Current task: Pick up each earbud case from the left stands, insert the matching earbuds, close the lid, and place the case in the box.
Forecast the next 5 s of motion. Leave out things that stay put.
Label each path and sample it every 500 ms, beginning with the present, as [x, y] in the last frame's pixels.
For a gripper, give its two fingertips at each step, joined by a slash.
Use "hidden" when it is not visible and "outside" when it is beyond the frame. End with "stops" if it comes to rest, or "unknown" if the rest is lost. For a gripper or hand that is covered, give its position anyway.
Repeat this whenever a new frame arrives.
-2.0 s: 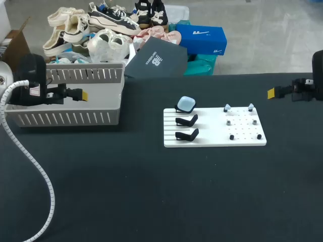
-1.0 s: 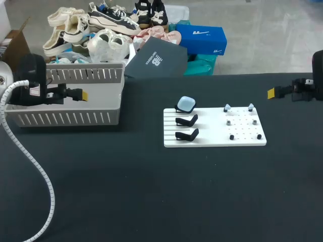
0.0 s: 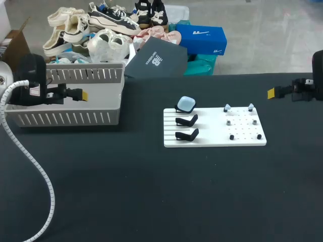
robot's left gripper: [63, 101]/[86, 98] [75, 80]/[95, 87] [95, 65]/[106, 79] [119, 62]/[124, 78] [136, 70]/[138, 87] [156, 77]/[157, 93] [169, 87]/[168, 103] [175, 92]/[175, 108] [177, 97]/[177, 108] [180, 101]/[180, 108] [181, 102]/[181, 109]

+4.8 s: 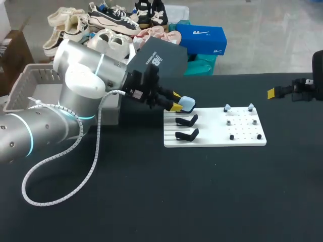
light blue earbud case: [186, 104] [186, 104] [186, 104] [186, 104] [187, 104] [183, 96] [182, 83] [183, 91] [182, 97] [181, 97] [191, 103]
robot's left gripper: [181, 101]/[181, 109] [182, 101]/[183, 109] [183, 101]/[183, 109] [184, 102]/[184, 109] [184, 103]/[184, 108] [181, 97]/[181, 101] [181, 83]/[179, 88] [182, 91]/[180, 96] [180, 96]/[179, 102] [179, 96]/[179, 102] [188, 103]/[190, 109]

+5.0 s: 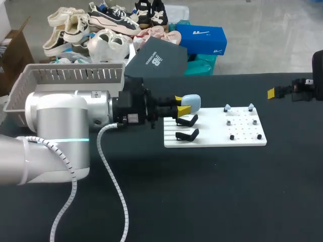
light blue earbud case: [191, 103] [200, 104] [207, 106] [212, 109] stops
robot's left gripper: [188, 103]/[190, 109] [200, 104]/[201, 110] [205, 107]/[205, 112] [211, 109]/[211, 115] stops
robot's right gripper: [270, 96]/[292, 98] [270, 96]/[292, 98] [261, 101]/[282, 100] [252, 114]/[272, 110] [238, 120]/[258, 113] [224, 117]/[243, 109] [217, 115]/[237, 108] [216, 114]/[236, 108] [216, 114]/[237, 107] [217, 111]/[237, 104] [218, 114]/[238, 107]

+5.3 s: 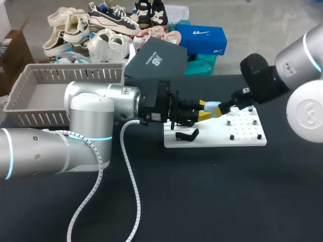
light blue earbud: [251, 107] [251, 107] [251, 107] [251, 107] [251, 107] [251, 107] hidden hidden hidden hidden [254, 92]
robot's right gripper: [218, 114]/[239, 107] [218, 112]/[238, 105] [220, 100]/[240, 92] [245, 93]/[268, 81] [247, 104]/[268, 92] [248, 106]/[260, 100] [246, 109]/[257, 104] [247, 110]/[257, 104] [248, 110]/[256, 106] [251, 109]/[254, 107] [252, 101]/[256, 99]

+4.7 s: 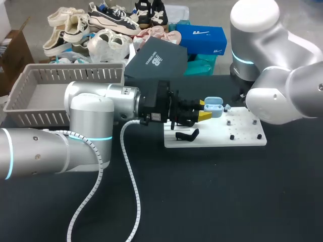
light blue earbud: hidden [254, 92] [241, 96] [227, 99] [222, 101] [226, 102] [227, 102] [223, 101] [219, 100] [216, 100] [216, 102]
robot's right gripper: [251, 107]/[255, 105] [252, 96]/[256, 94] [238, 89]/[243, 87] [225, 101]/[230, 99] [220, 104]/[225, 102] [221, 104]/[226, 102] [227, 104]/[233, 104] [221, 103]/[227, 102] [219, 100]/[225, 101] [214, 101]/[220, 102] [215, 103]/[221, 103]

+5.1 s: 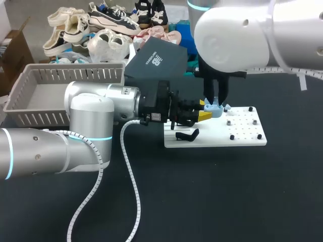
robot's right gripper: [215, 103]/[221, 104] [216, 104]/[221, 104] [217, 105]/[222, 106] [215, 105]/[224, 107] [216, 96]/[227, 98] [238, 84]/[257, 88] [247, 88]/[264, 92] [238, 96]/[254, 101] [232, 104]/[244, 109] [228, 105]/[240, 110] [224, 107]/[235, 112]

